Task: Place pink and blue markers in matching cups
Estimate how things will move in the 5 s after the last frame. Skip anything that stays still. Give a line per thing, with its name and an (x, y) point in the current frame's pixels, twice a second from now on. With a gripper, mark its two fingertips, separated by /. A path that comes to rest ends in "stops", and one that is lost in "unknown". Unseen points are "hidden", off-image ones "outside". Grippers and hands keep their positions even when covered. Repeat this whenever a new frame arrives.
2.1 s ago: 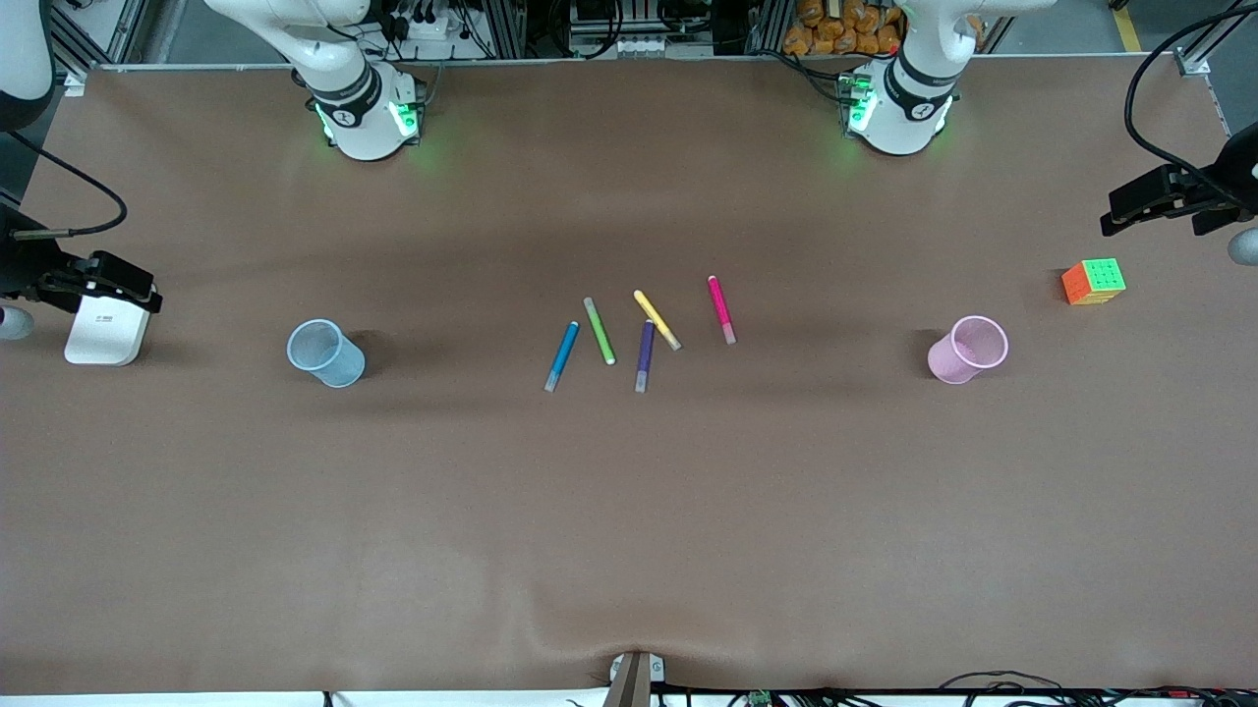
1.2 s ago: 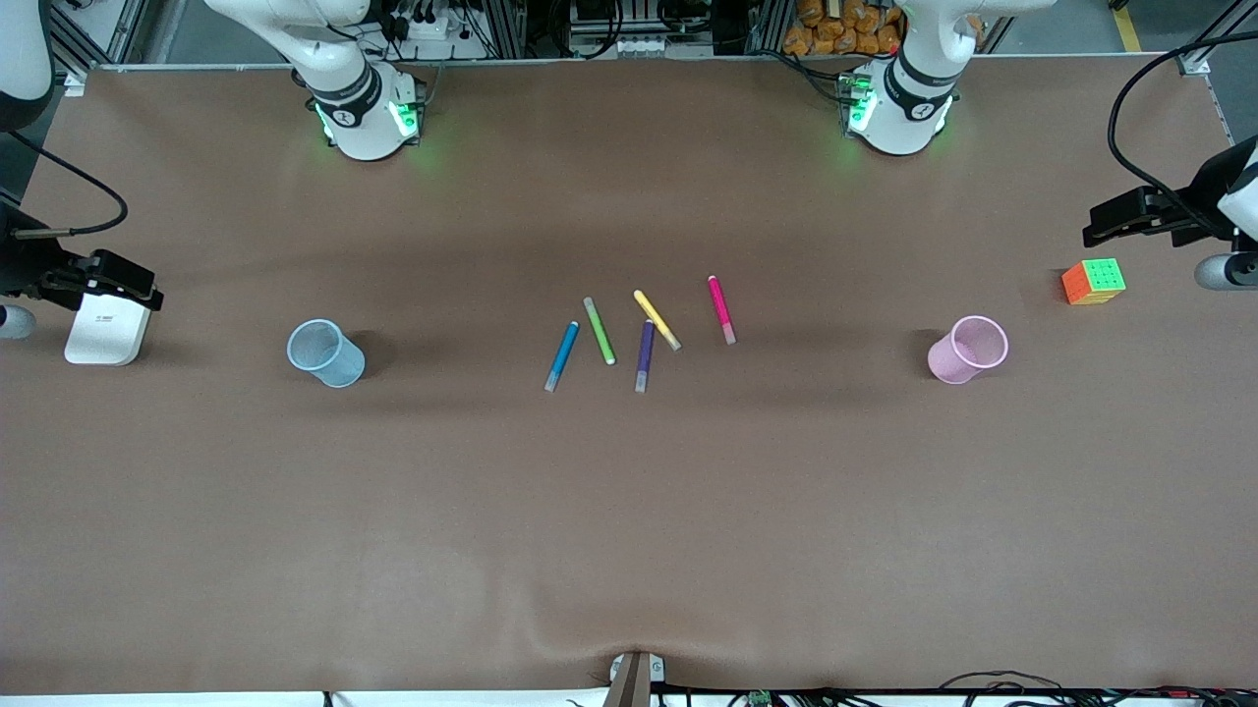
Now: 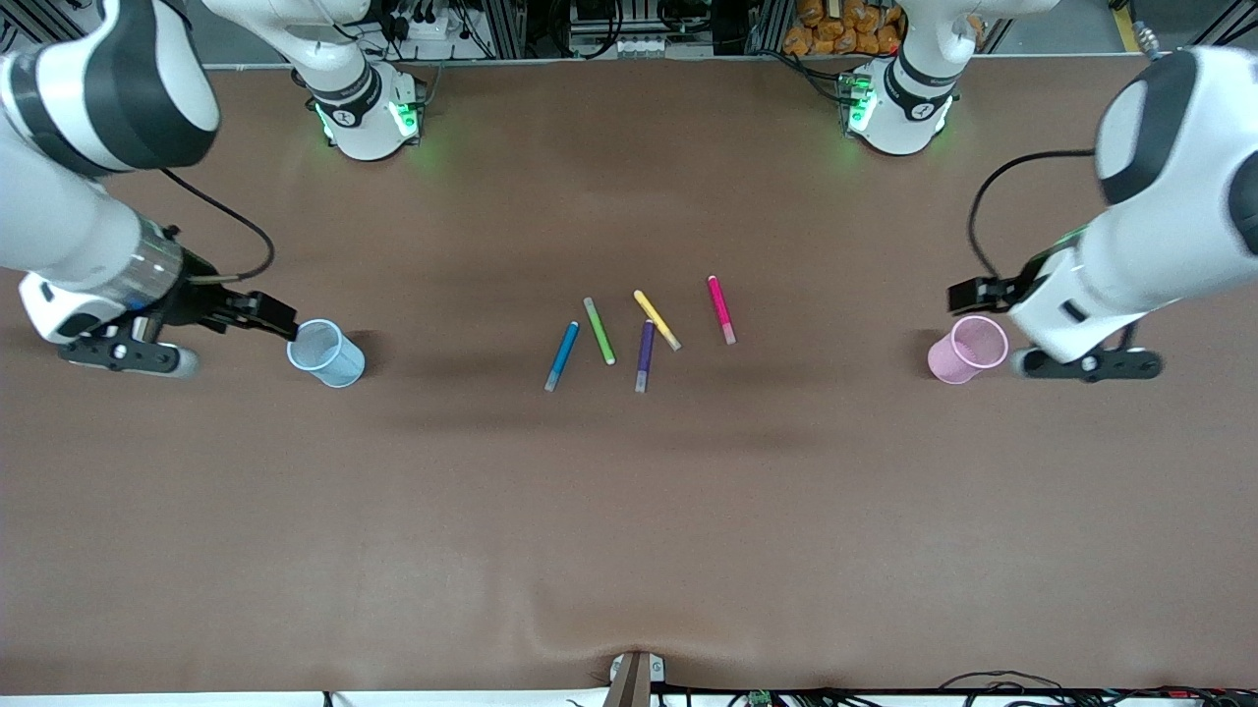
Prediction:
robot's left gripper: (963, 313)/(1038, 312) (872, 347)/(940, 342) (805, 367)/(865, 361) (763, 367)/(818, 355) (739, 360)/(789, 347) (721, 352)/(769, 340) (722, 340)/(753, 332) (725, 344)/(742, 339) (729, 345)/(738, 343) (762, 362)/(772, 359) (861, 384)/(872, 382)
robot's right gripper: (225, 326)/(290, 332) (316, 351)/(376, 357) (419, 349)/(474, 357) (482, 357)/(533, 364) (512, 366)/(561, 372) (522, 360)/(569, 369) (531, 362)/(566, 369) (543, 364)/(562, 368) (552, 365)/(560, 367) (530, 380)/(539, 381) (457, 398)/(468, 399)

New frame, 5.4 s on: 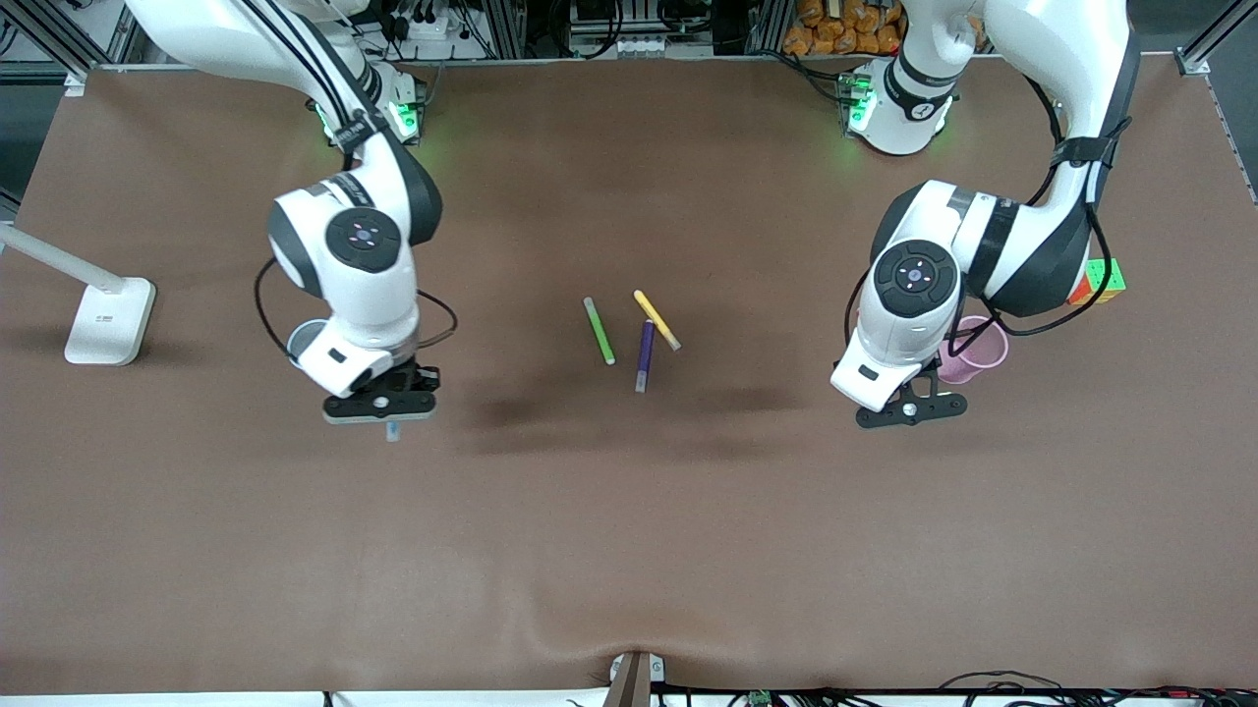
blue marker: (397, 403) (353, 398) (325, 381) (320, 361) (309, 321) (301, 295) (300, 295) (304, 309) (314, 321) (323, 343) (324, 346)
robot's left gripper: (880, 385)/(892, 383) (986, 384)/(999, 382) (1025, 385)/(1039, 382) (1027, 392)/(1040, 387) (1010, 387)/(1021, 381) (1004, 388)/(1014, 382) (1001, 386)/(1011, 380) (995, 383)/(1008, 374) (973, 394)/(1022, 362) (982, 415)/(1037, 379) (988, 435)/(1047, 402)
robot's right gripper: (385, 413)/(397, 412) (347, 412)/(360, 410) (314, 397)/(326, 393) (322, 373)/(334, 371) (306, 339)/(315, 338) (295, 304)/(303, 303) (306, 307)/(313, 307) (302, 320)/(309, 320) (307, 323)/(316, 324) (276, 327)/(309, 330) (215, 343)/(254, 344)

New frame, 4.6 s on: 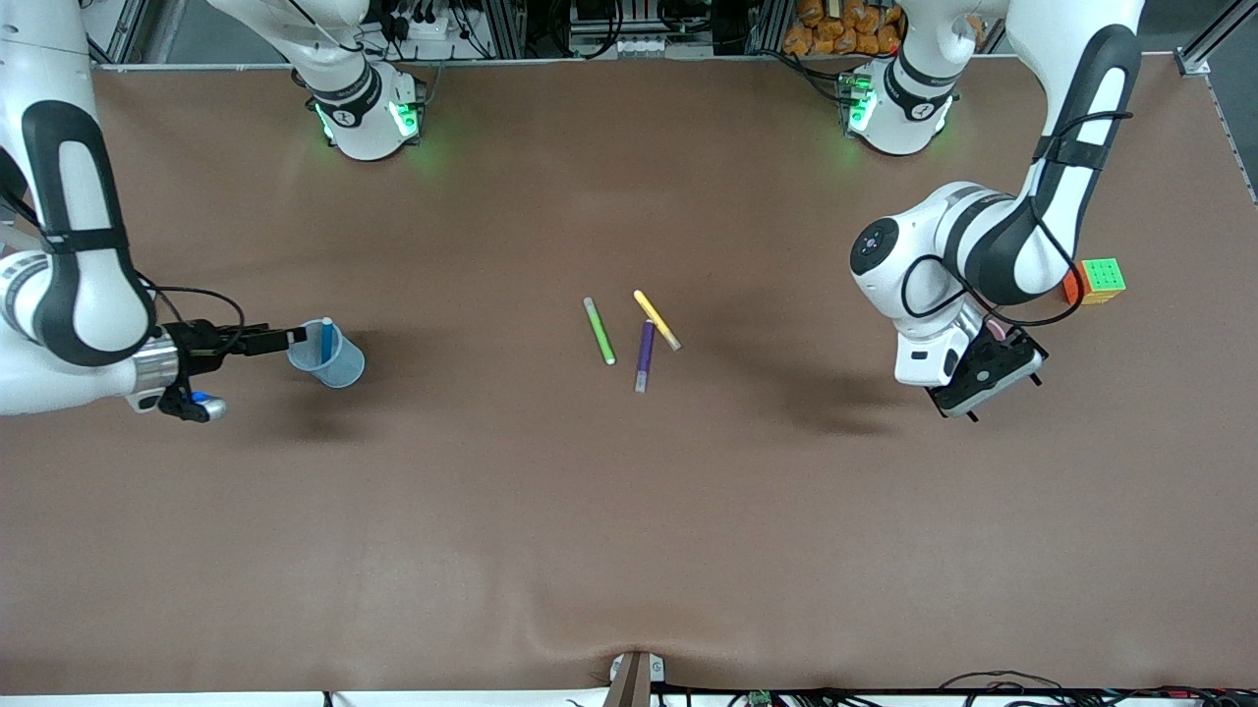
robot's left gripper: (983, 417)/(1039, 382) (990, 436)/(1050, 404) (1014, 446)/(1082, 421) (1035, 438)/(1111, 420) (1044, 383)/(1126, 374) (1059, 322)/(1143, 322) (1081, 243)/(1169, 245) (1094, 237)/(1181, 241) (1106, 226)/(1193, 224) stops
robot's right gripper: (271, 328)/(305, 331) (209, 343)/(248, 344) (124, 331)/(177, 328) (62, 308)/(131, 300) (68, 309)/(143, 302) (70, 305)/(147, 299) (76, 302)/(154, 297) stops

